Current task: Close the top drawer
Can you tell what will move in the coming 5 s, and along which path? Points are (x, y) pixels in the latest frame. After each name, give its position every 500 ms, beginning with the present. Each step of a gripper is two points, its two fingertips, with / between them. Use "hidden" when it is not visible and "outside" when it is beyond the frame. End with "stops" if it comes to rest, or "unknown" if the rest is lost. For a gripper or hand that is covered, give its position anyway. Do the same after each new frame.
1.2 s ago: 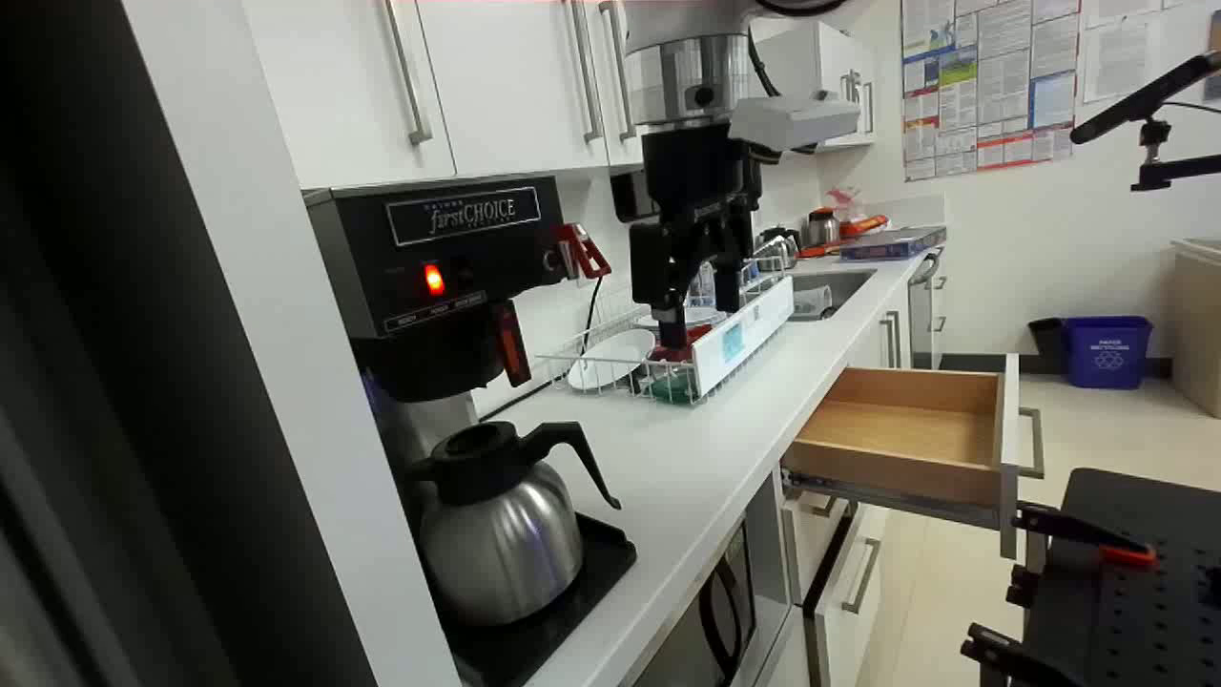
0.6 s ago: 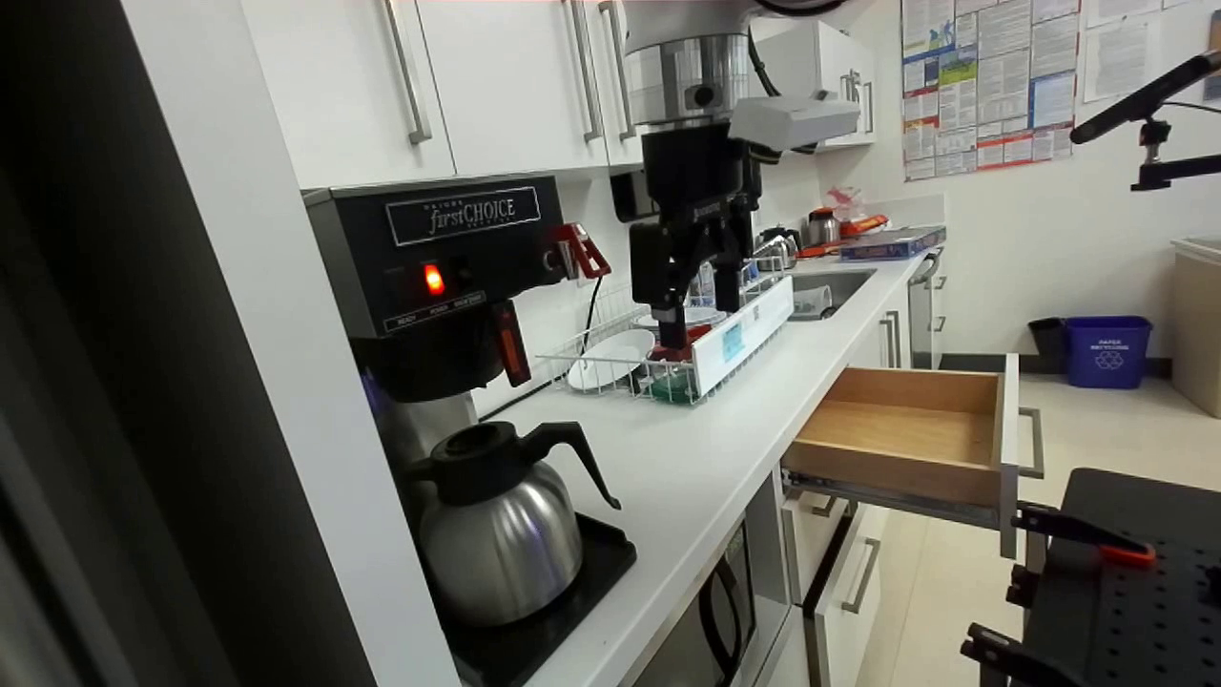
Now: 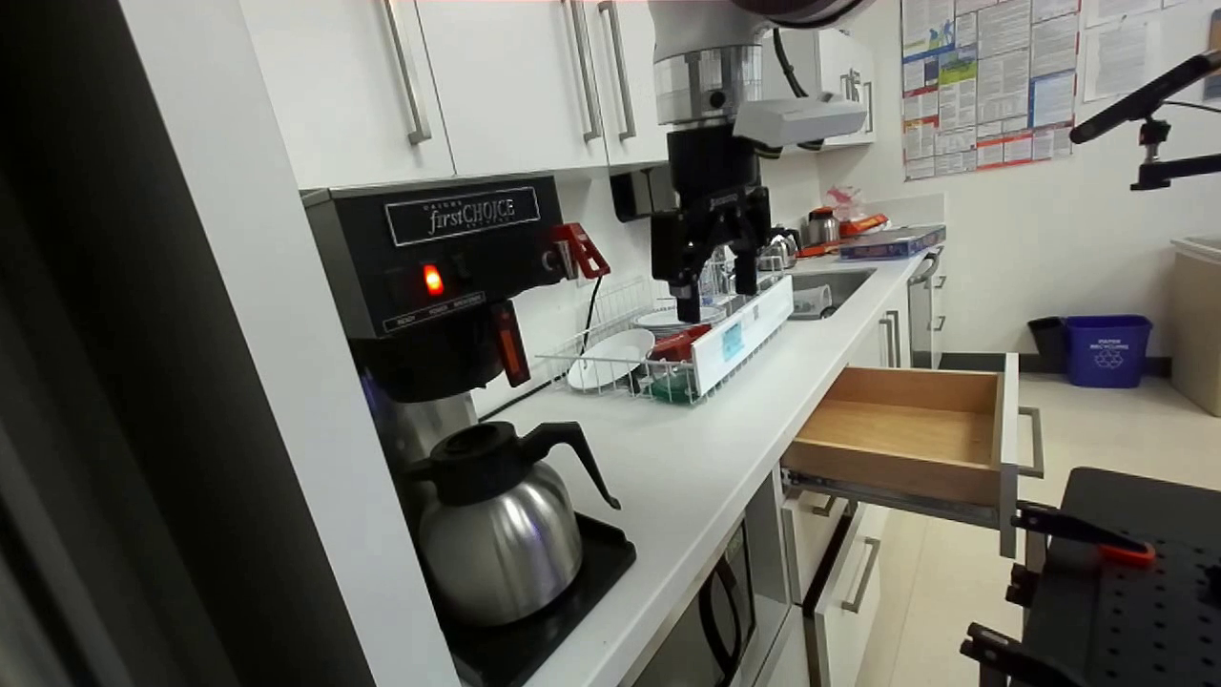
wooden drawer with white front: (904, 443) (904, 443) (904, 443) (904, 443) (904, 443) (904, 443) (904, 443) (904, 443) (904, 443) (885, 440) (836, 435)
gripper: (742, 294)/(691, 319) (829, 260)/(774, 277) (913, 291)/(852, 302) (913, 293)/(853, 305) (1001, 303)/(943, 306) (1026, 356)/(1006, 354) (1050, 390)/(1049, 390) (1067, 409)/(1066, 409) (1045, 424)/(1044, 424) (1010, 434)/(1009, 434) (948, 432)/(947, 431)

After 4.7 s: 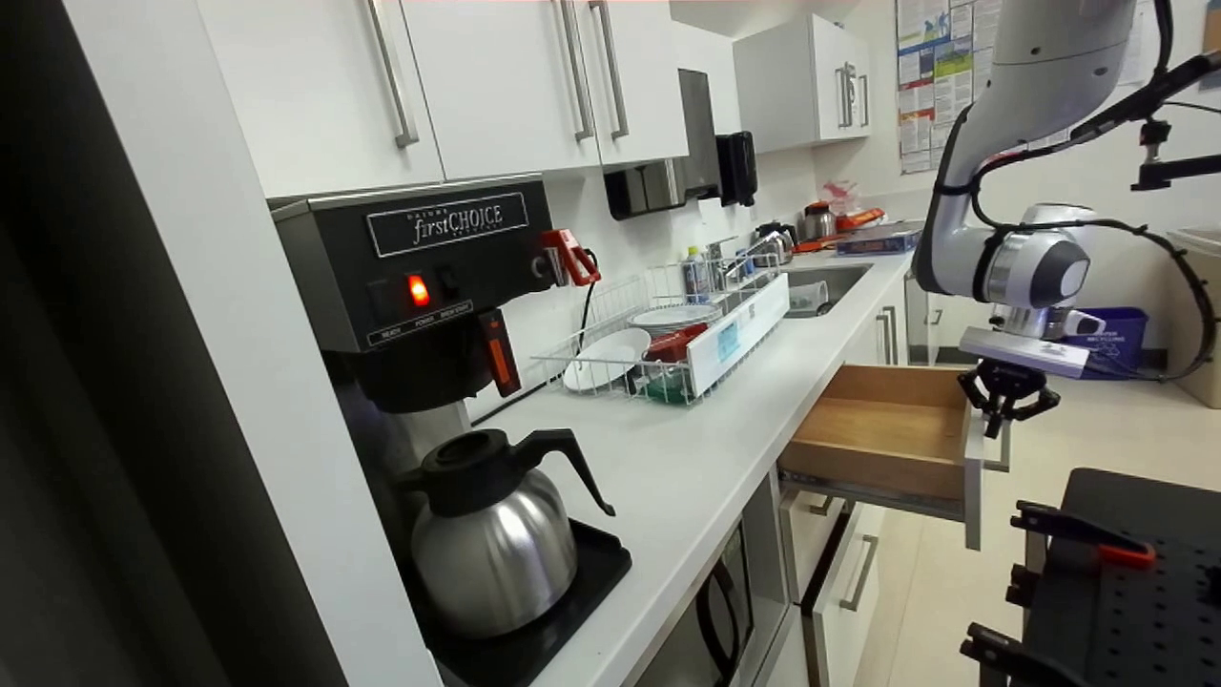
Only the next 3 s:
wooden drawer with white front: (874, 439) (817, 433) (780, 429) (749, 426) (731, 424) stops
gripper: (994, 435)/(993, 435) (927, 434)/(926, 434) (868, 448)/(867, 448) (826, 439)/(826, 438) (826, 434)/(826, 434) (865, 389)/(864, 389) (896, 348)/(895, 347)

